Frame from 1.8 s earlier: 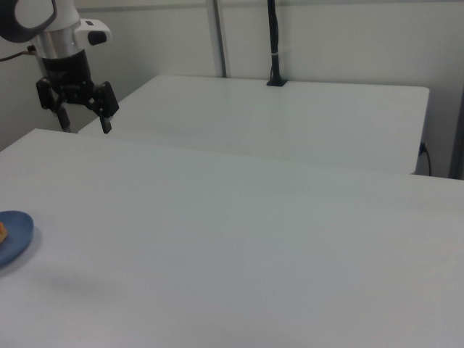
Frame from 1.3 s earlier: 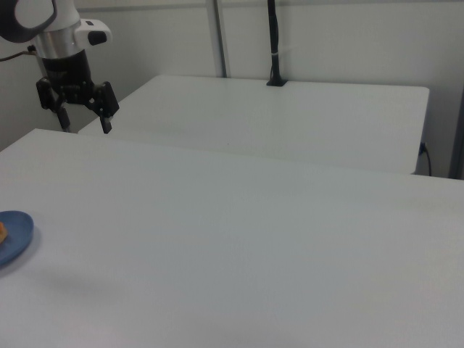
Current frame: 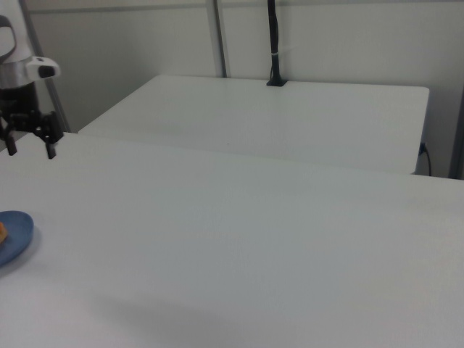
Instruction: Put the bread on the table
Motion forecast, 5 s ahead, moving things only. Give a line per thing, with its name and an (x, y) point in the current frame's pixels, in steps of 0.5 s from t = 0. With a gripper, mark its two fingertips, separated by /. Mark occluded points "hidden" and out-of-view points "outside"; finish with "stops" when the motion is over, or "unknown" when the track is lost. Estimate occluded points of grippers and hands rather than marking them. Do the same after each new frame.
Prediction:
golden braided bread: (1, 233) (1, 233) (1, 233) (1, 233) (1, 233) (1, 233) (1, 234) (3, 226) (7, 210) (33, 183) (77, 172)
gripper: (51, 158)/(14, 155) (11, 164)/outside outside outside outside outside outside outside (9, 216)/outside (33, 186)/(20, 184) (84, 165)/(70, 163)

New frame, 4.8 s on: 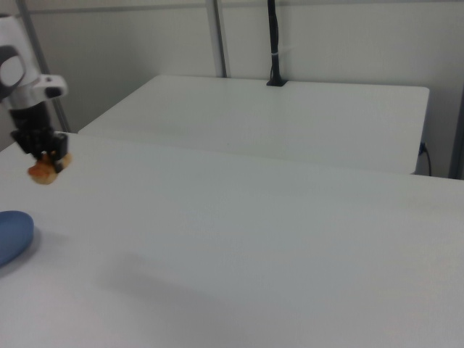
golden braided bread: (49, 167) (112, 178) (176, 189) (227, 231) (275, 281) (296, 307) (306, 324) (312, 332) stops
gripper: (59, 171)/(46, 169) (122, 166)/(107, 164) (185, 188)/(168, 185) (246, 237)/(227, 234) (294, 287)/(273, 285) (320, 317)/(298, 316) (327, 338)/(305, 335) (334, 337)/(297, 332) (332, 316)/(287, 311) (283, 229)/(239, 218) (208, 165)/(175, 144)

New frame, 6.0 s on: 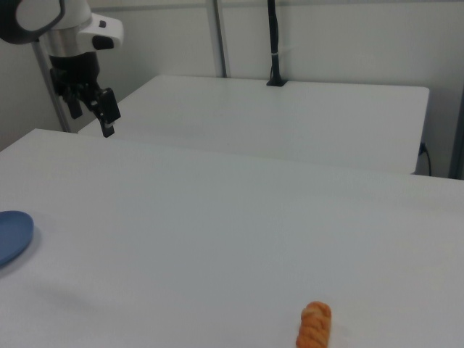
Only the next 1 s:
gripper: (109, 136)/(80, 119) (109, 142)/(77, 131) (129, 150)/(94, 145)

